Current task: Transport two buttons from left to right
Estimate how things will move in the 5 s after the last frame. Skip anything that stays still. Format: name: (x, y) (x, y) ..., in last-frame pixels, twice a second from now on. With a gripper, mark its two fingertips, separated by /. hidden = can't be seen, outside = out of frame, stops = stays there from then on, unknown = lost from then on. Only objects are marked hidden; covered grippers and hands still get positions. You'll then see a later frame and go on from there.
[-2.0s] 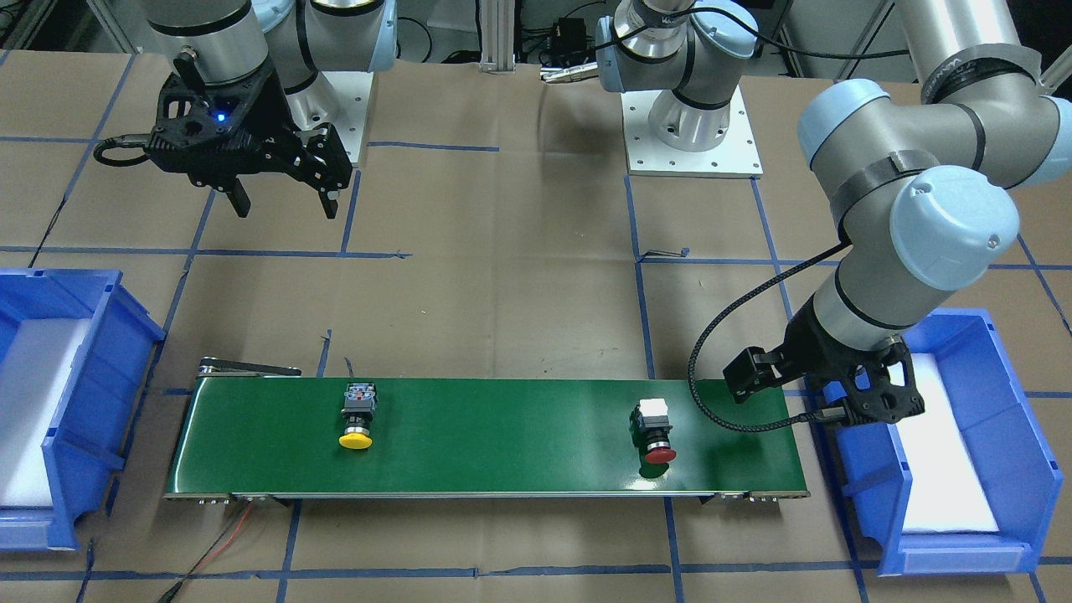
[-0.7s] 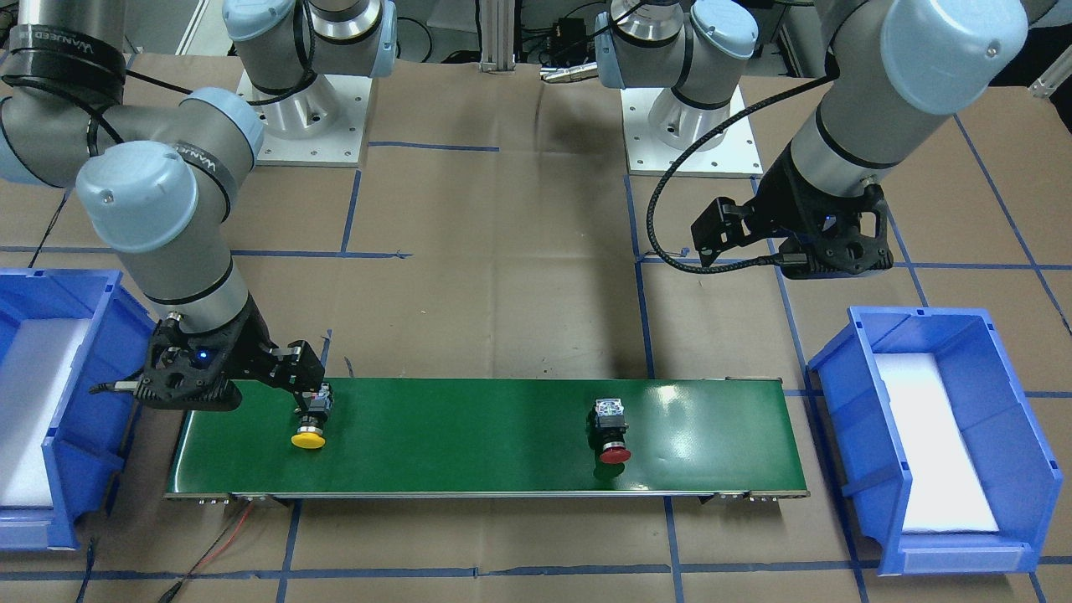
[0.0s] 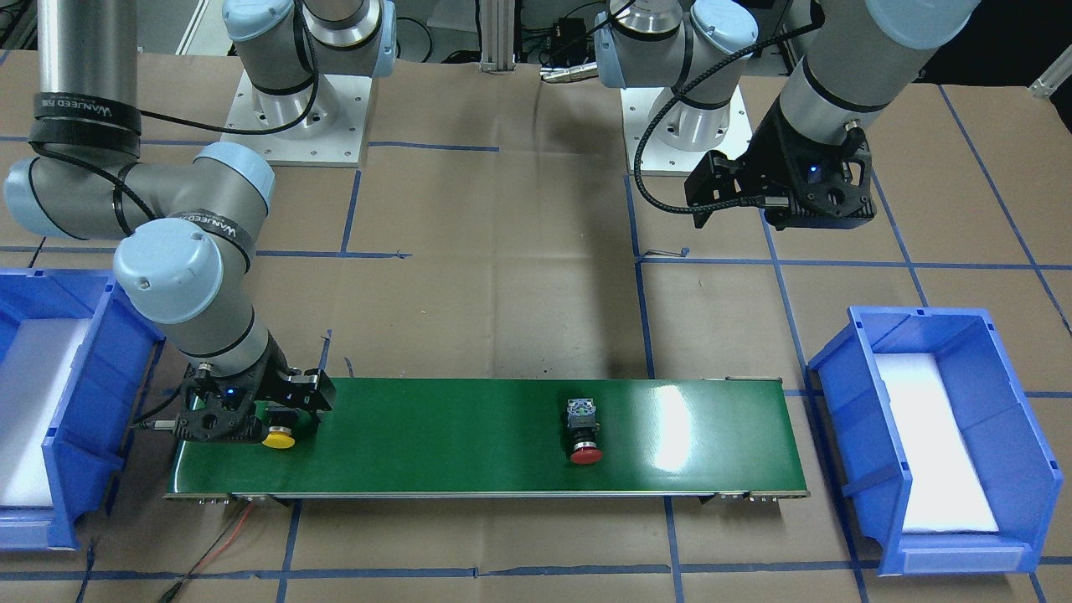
yellow push button: (281, 417) (233, 403) (198, 394) hidden (18, 348) (35, 355) (59, 363) stops
red push button: (583, 432) (564, 432) (546, 432) (527, 432) (508, 432) (490, 432) (472, 432) (456, 432) (441, 432) (424, 432) (402, 432)
robot's right gripper: (316, 413)/(249, 411) (286, 419)/(255, 417) (160, 378)/(123, 376) outside (13, 354)/outside (63, 358)/(33, 361) (74, 363)/(44, 366) (73, 358)/(5, 365) (12, 346)/outside (58, 352)/outside (233, 352)/(143, 351)

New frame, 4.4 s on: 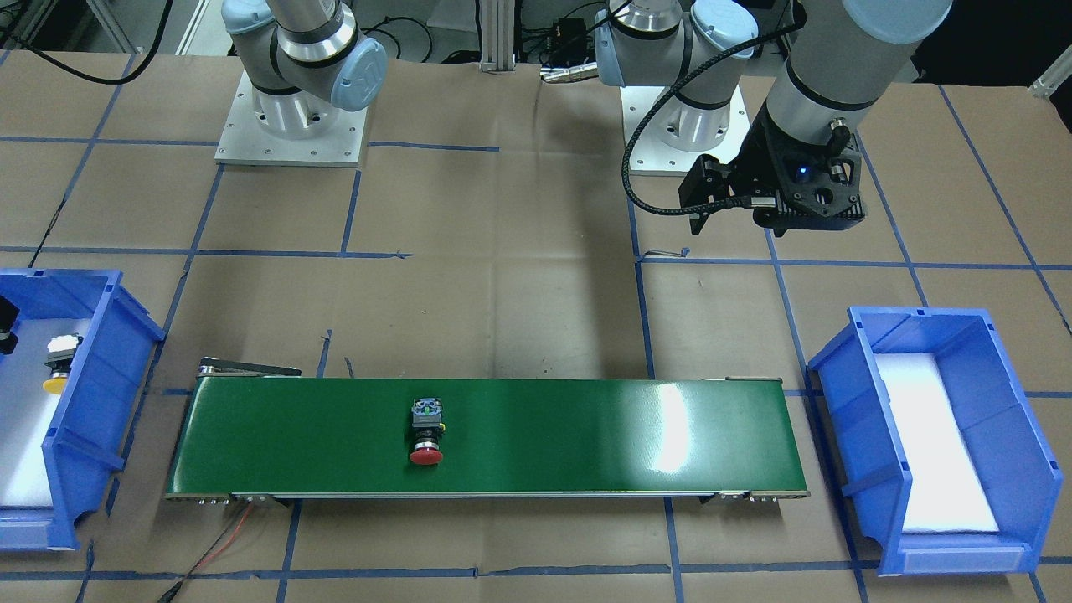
red push button: (427, 432) (405, 432) (384, 432) (362, 432) (342, 433) (323, 434) (306, 434) (232, 427) (158, 421) hidden hidden
robot's right gripper: (40, 351)/outside (213, 353)/(122, 352) (304, 351)/(220, 351) (321, 391)/(243, 391) (331, 419)/(258, 419) (338, 420)/(267, 420) (342, 417)/(274, 417) (315, 421)/(280, 421) (222, 411)/(187, 410) (17, 372)/outside outside

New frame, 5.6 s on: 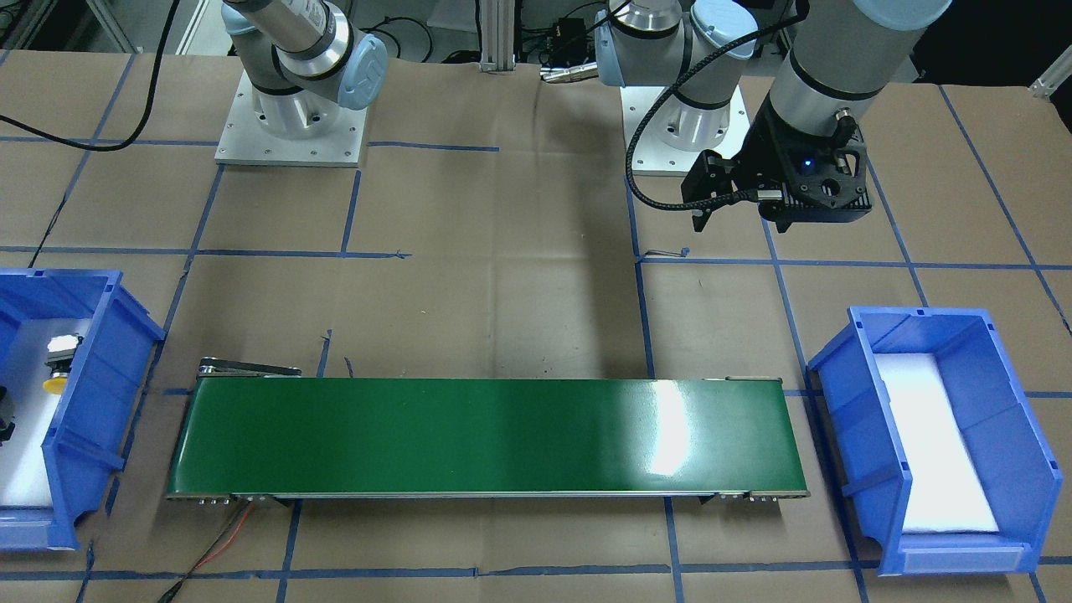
robot's right gripper: outside (30, 439)/outside (38, 438)/(5, 439) (42, 433)/outside outside (39, 314)/outside (207, 233)/(116, 238) (313, 213)/(225, 222) stops

